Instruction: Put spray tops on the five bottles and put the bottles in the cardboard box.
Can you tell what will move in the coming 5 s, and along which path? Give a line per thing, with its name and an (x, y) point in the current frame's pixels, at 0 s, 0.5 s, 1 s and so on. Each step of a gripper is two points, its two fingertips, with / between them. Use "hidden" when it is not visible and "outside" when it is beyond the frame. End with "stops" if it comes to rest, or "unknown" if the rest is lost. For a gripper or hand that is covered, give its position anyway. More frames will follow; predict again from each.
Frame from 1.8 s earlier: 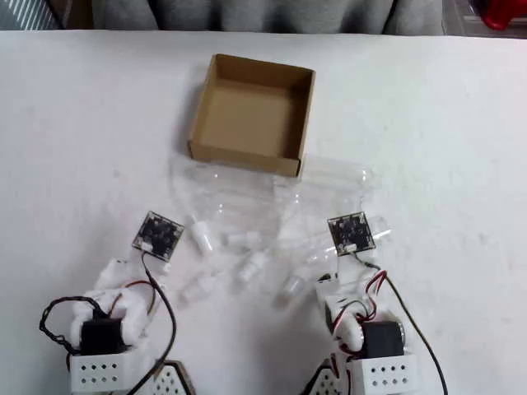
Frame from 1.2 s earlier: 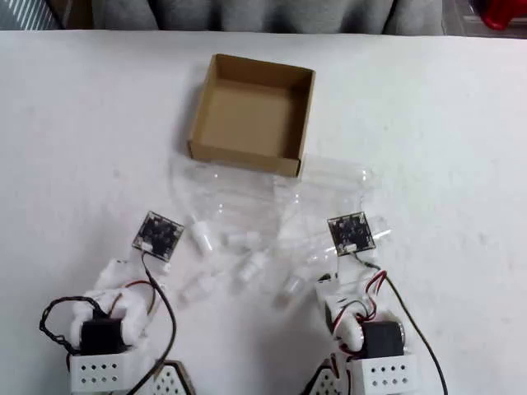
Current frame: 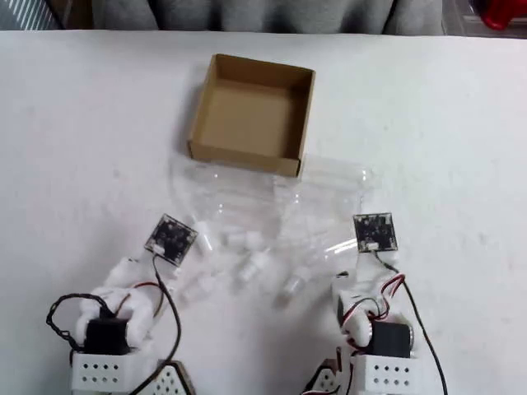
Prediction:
left gripper: (166, 251)/(173, 254) (173, 237)/(179, 239) (182, 222)/(188, 225) (189, 206)/(195, 209) (195, 192)/(217, 198) (216, 186)/(273, 202) (214, 189)/(272, 202) (213, 192)/(271, 203) (212, 194)/(270, 202) (211, 193)/(267, 198) (209, 193)/(263, 194)

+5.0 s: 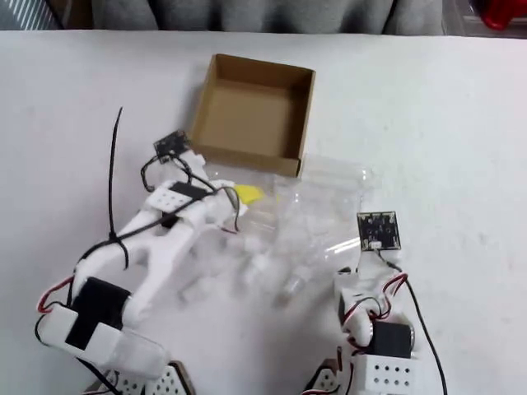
clear plastic bottle: (237, 216) (246, 233) (251, 243) stops
white spray top: (211, 281) (197, 336) (189, 369) stops
white spray top: (256, 245) (247, 312) (242, 352) (242, 352) (242, 352) (242, 352) (242, 352) (242, 352) (244, 339) (247, 308) (251, 276)
white spray top: (259, 262) (272, 284) (279, 298) stops
left gripper: (209, 193)/(263, 194) (208, 194)/(238, 196) (201, 193)/(217, 197) (178, 195)/(194, 201) (120, 213)/(135, 216) (63, 232)/(76, 232) (42, 233)/(54, 232) (34, 230)/(45, 228) stops
right gripper: (374, 250)/(366, 251) (374, 250)/(366, 251) (374, 250)/(366, 251) (373, 250)/(366, 251) (371, 248)/(364, 249) (369, 246)/(361, 247) (309, 264)/(303, 270) (251, 304)/(248, 319) (232, 329)/(230, 350) (236, 297)/(232, 313) (240, 266)/(234, 275)

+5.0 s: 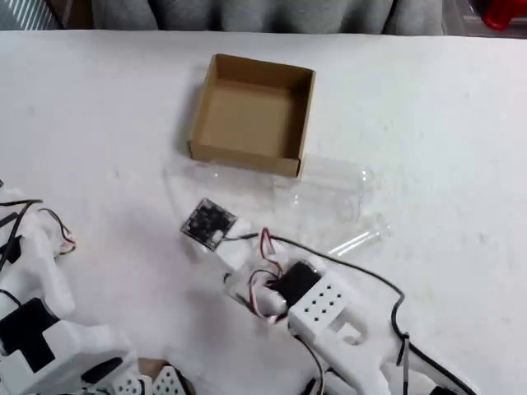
white spray top: (189, 369) (189, 369) (189, 369) (189, 369) (189, 369) (193, 372) (204, 365) (219, 329) (237, 315) (242, 307) (240, 305)
left gripper: (33, 229)/(44, 226) (33, 229)/(44, 226) (32, 230)/(44, 227) (27, 237)/(41, 237) (25, 241)/(45, 244) (25, 242)/(46, 245) (25, 242)/(46, 245) (25, 242)/(46, 244) (34, 235)/(51, 234) (43, 231)/(58, 229) (46, 230)/(61, 229)
right gripper: (240, 266)/(234, 275) (233, 285)/(227, 297) (223, 323)/(218, 338) (211, 363)/(209, 381) (212, 367)/(209, 386) (207, 371)/(205, 384) (206, 360)/(204, 369) (214, 318)/(210, 326) (231, 295)/(224, 309) (259, 263)/(250, 276) (268, 247)/(259, 258)

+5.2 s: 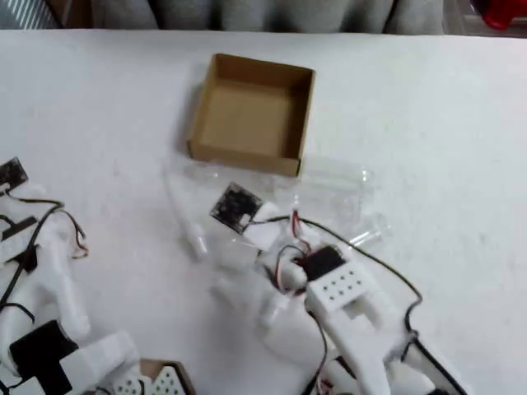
clear plastic bottle: (247, 242) (241, 234) (234, 221) (231, 216) (232, 216) (232, 216) (232, 216) (232, 216) (232, 216) (231, 218) (229, 220)
white spray top: (249, 274) (249, 274) (249, 274) (249, 274) (249, 274) (249, 274) (249, 274) (249, 274) (249, 274) (247, 282) (242, 293)
left gripper: (46, 230)/(61, 229) (46, 230)/(61, 229) (46, 230)/(61, 229) (46, 230)/(61, 229) (46, 230)/(61, 229) (77, 225)/(92, 225) (126, 214)/(159, 212) (175, 203)/(226, 198) (198, 197)/(258, 187) (199, 201)/(238, 197) (201, 201)/(236, 198)
right gripper: (265, 247)/(256, 258) (255, 234)/(246, 244) (243, 215)/(232, 224) (229, 207)/(217, 216) (262, 209)/(250, 219) (361, 230)/(349, 234) (367, 238)/(355, 241) (373, 246)/(362, 248) (377, 250)/(366, 252) stops

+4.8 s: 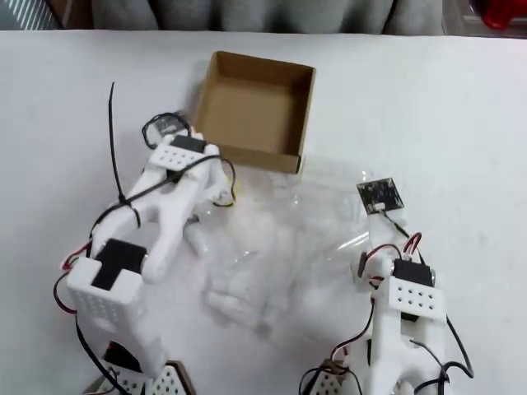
clear plastic bottle: (229, 221) (229, 218) (231, 218) (233, 223) (214, 218) (150, 222) (141, 230) (133, 237) (131, 239) stops
clear plastic bottle: (231, 179) (231, 179) (231, 179) (231, 179) (230, 180) (228, 187) (227, 191) (226, 196) stops
left gripper: (201, 202)/(233, 200) (202, 199)/(239, 196) (205, 198)/(246, 195) (210, 204)/(249, 202) (195, 196)/(233, 196) (135, 197)/(178, 197) (126, 206)/(172, 209) (117, 214)/(166, 220) (117, 216)/(166, 223) (117, 218)/(166, 226) (117, 219)/(160, 228)

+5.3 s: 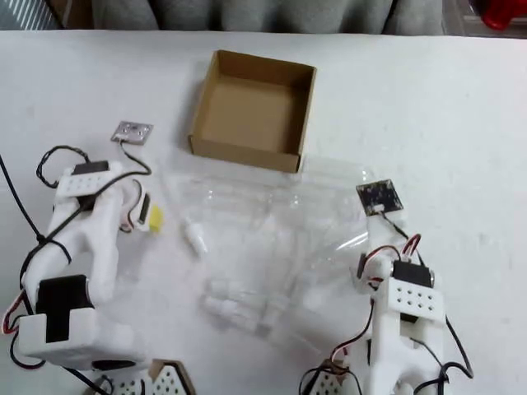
cardboard box: (253, 112) (253, 112) (253, 112) (252, 112) (247, 117) (244, 137) (245, 143) stops
clear plastic bottle: (226, 196) (226, 196) (226, 196) (226, 196) (226, 198) (225, 211) stops
clear plastic bottle: (336, 172) (336, 172) (336, 172) (336, 172) (339, 173) (353, 179) (363, 181) (370, 182) stops
clear plastic bottle: (318, 200) (318, 200) (318, 200) (318, 200) (318, 201) (317, 209) stops
right gripper: (376, 250)/(365, 253) (375, 197)/(357, 201) (327, 141)/(309, 144) (311, 124)/(293, 127) (303, 130)/(292, 132) (303, 145)/(293, 147) (311, 140)/(298, 142) (312, 143)/(297, 145) (277, 197)/(265, 205) (242, 251)/(233, 265) (221, 284)/(213, 300)

